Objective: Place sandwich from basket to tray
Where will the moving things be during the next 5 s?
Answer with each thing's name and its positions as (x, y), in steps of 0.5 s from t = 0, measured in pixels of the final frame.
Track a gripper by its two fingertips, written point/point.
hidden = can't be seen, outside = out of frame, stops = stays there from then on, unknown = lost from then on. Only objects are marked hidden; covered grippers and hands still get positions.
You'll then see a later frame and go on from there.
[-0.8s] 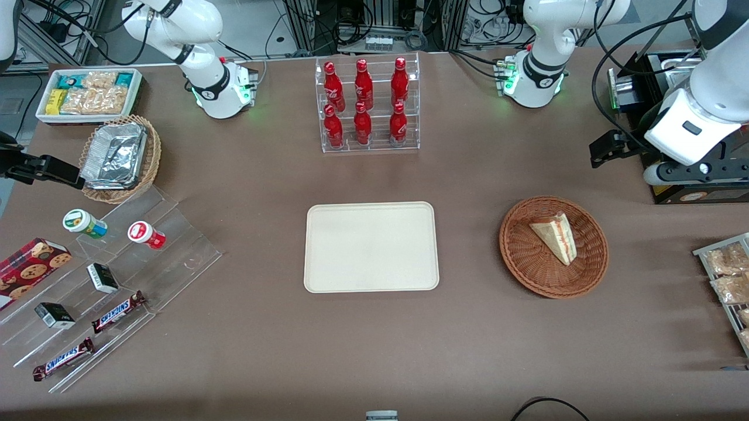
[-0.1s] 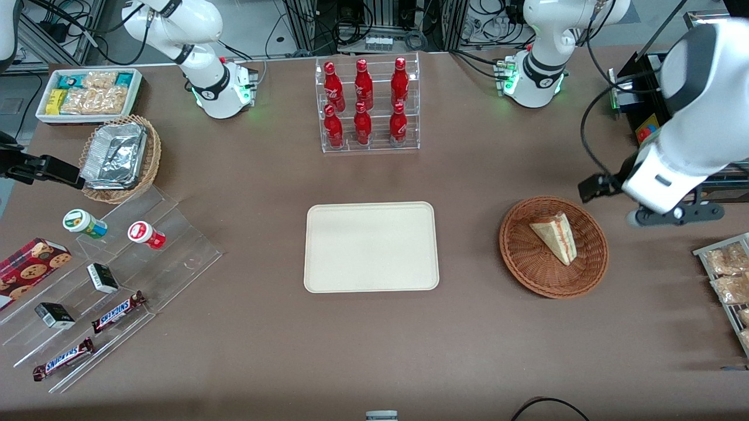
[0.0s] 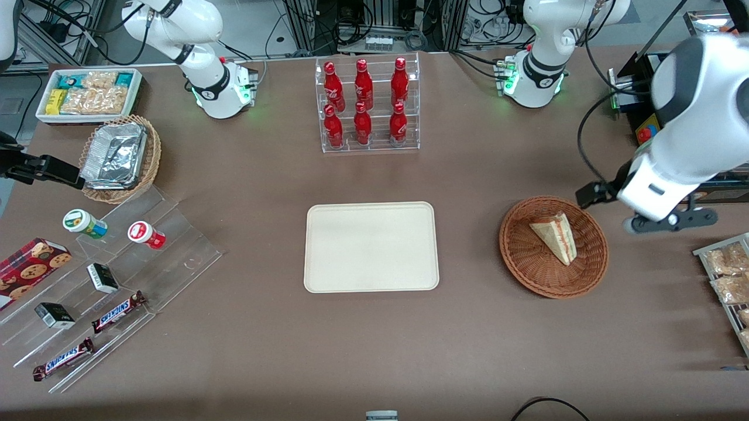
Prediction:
triangular sandwich: (556, 236) (556, 236) (556, 236) (556, 236) (556, 236) (556, 236) (557, 238) (558, 235) (555, 229) (511, 236) (449, 236)
gripper: (583, 205)/(628, 199) (562, 238)/(596, 220) (550, 248)/(579, 229) (560, 248)/(584, 227) (554, 245)/(575, 223) (550, 241)/(570, 219) (549, 233)/(561, 220) (555, 226)/(560, 221) (553, 216)/(558, 213) (506, 214)/(511, 211) (445, 213)/(451, 212)

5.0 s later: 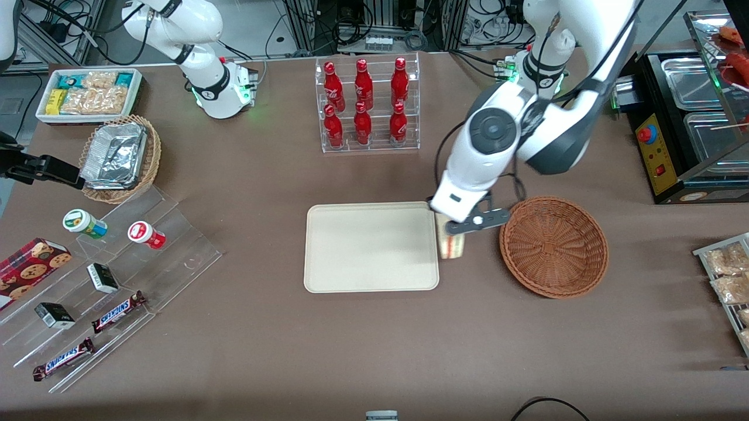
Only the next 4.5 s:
triangular sandwich: (451, 236) (421, 241) (397, 246) (395, 251) stops
gripper: (447, 213)/(453, 211) (412, 218)/(418, 217) (399, 230)/(404, 230) (397, 239)/(403, 239) (397, 240)/(404, 239) (387, 241)/(414, 238) (385, 243)/(416, 240) (398, 249)/(433, 243) (463, 274)/(500, 263) (538, 259)/(580, 250)

